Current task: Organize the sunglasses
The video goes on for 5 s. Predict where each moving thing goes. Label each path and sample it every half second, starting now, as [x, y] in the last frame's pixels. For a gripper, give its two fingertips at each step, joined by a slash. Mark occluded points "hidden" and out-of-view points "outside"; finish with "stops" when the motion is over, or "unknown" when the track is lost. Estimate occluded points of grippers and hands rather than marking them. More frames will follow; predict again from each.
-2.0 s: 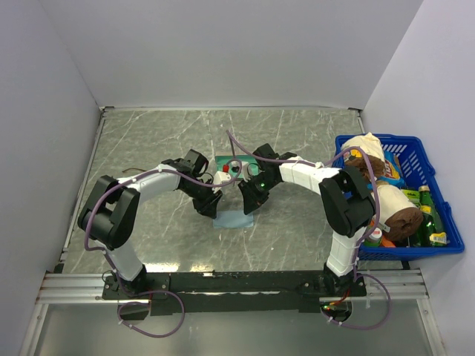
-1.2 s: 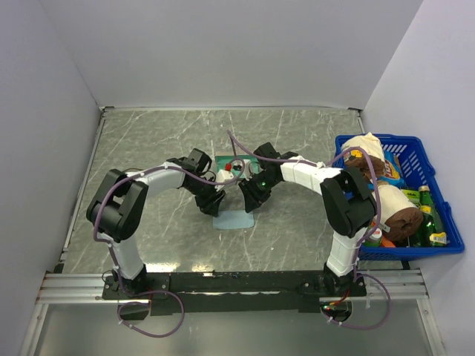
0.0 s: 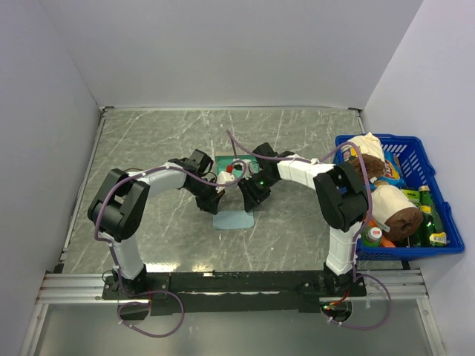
light blue cleaning cloth: [233, 220] [233, 220] [234, 220] [235, 212] [235, 202] [236, 192] [236, 187] [236, 184] [236, 182] [235, 179] [236, 177]
robot's left gripper: [217, 213]/[217, 213] [217, 214]/[217, 214] [217, 214]/[217, 214] [222, 206]/[222, 206] [221, 193]/[221, 193] [221, 186]/[221, 186] [222, 180]/[222, 180] [222, 176]/[222, 176] [222, 174]/[222, 174] [221, 171]/[221, 171] [221, 170]/[221, 170]
robot's right gripper: [246, 211]/[251, 206] [247, 211]/[250, 208] [249, 211]/[249, 211] [248, 202]/[248, 202] [248, 194]/[248, 194] [248, 183]/[248, 183] [249, 177]/[249, 177] [249, 175]/[249, 175] [248, 173]/[248, 173] [251, 172]/[251, 172] [250, 169]/[250, 169]

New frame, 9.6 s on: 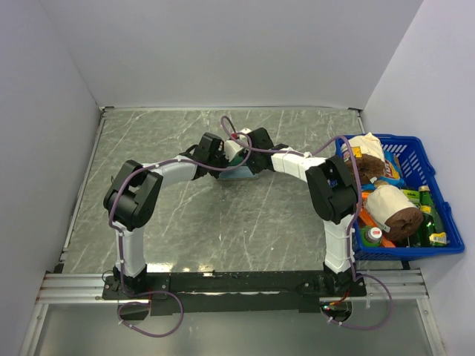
robot's left gripper: [222, 168]/[222, 168] [222, 168]/[222, 168] [221, 167]/[221, 167] [221, 166]/[221, 166] [222, 166]/[222, 166] [222, 165]/[222, 165] [222, 165]/[222, 165] [222, 164]/[222, 164] [222, 163]/[222, 163] [218, 162]/[222, 166] [214, 162]/[220, 169]

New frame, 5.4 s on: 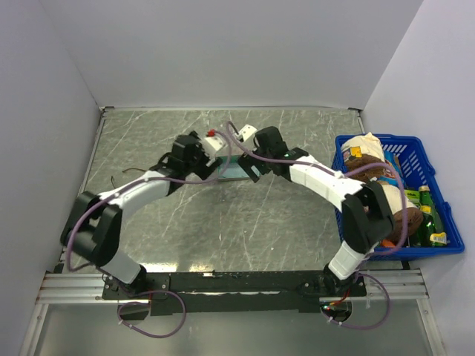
brown sunglasses: [133, 185] [134, 185] [135, 186] [136, 186] [138, 185] [181, 193] [226, 202] [246, 206] [251, 207] stops
robot's left gripper: [193, 147]/[210, 165] [140, 159]/[161, 172] [135, 180]/[150, 189] [143, 185]/[145, 187] [147, 186]/[148, 187] [196, 184]/[197, 185] [239, 205]/[239, 207] [252, 209]/[252, 210] [254, 212]/[253, 213] stops
robot's right gripper: [250, 173]/[267, 156] [258, 183]/[273, 163] [258, 189]/[272, 169] [258, 189]/[272, 169] [258, 189]/[272, 168] [269, 177]/[287, 161] [274, 174]/[293, 160] [266, 183]/[281, 169] [254, 196]/[265, 181] [248, 208]/[255, 192] [253, 200]/[262, 184]

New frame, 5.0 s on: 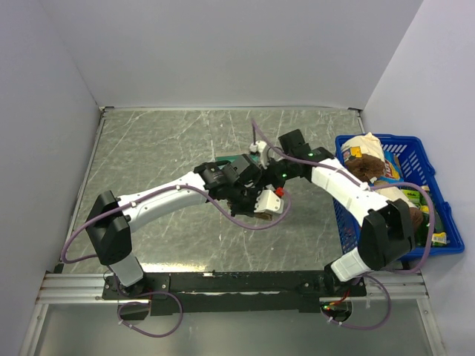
brown sunglasses: [250, 208] [260, 225] [268, 239] [272, 244] [271, 240] [269, 238] hidden hidden [256, 223] [253, 217] [259, 215]
robot's left gripper: [254, 215]/[254, 216] [260, 229]/[259, 230] [271, 244]/[271, 245] [273, 248]/[273, 249] [273, 242]/[272, 243] [267, 239]/[266, 240] [266, 225]/[266, 226] [263, 224]/[263, 226] [255, 226]/[254, 227] [256, 221]/[256, 223] [262, 217]/[263, 220]
robot's right gripper: [253, 200]/[262, 184] [264, 182]/[277, 166] [262, 179]/[277, 165] [259, 191]/[272, 178] [261, 198]/[271, 183] [264, 208]/[271, 193] [263, 218]/[267, 202] [262, 212]/[268, 194] [281, 171]/[299, 154] [296, 156]/[319, 144] [299, 154]/[323, 142]

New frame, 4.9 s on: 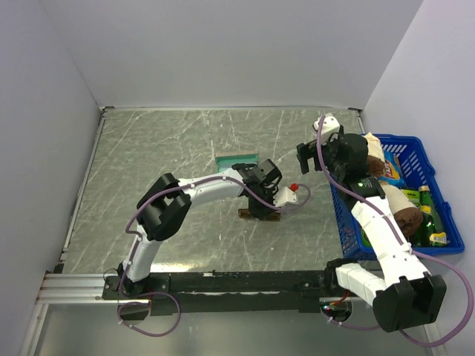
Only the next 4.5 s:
robot's left gripper: [263, 217]/[263, 220] [262, 215]/[262, 222] [261, 203]/[264, 219] [259, 189]/[264, 210] [214, 145]/[227, 168] [187, 140]/[202, 157] [224, 141]/[231, 158] [231, 152]/[234, 161] [227, 160]/[229, 164] [219, 157]/[221, 160]
robot's right gripper: [298, 154]/[322, 143] [299, 154]/[323, 143] [299, 154]/[324, 142] [299, 153]/[324, 142] [295, 157]/[318, 144] [286, 169]/[306, 156] stops

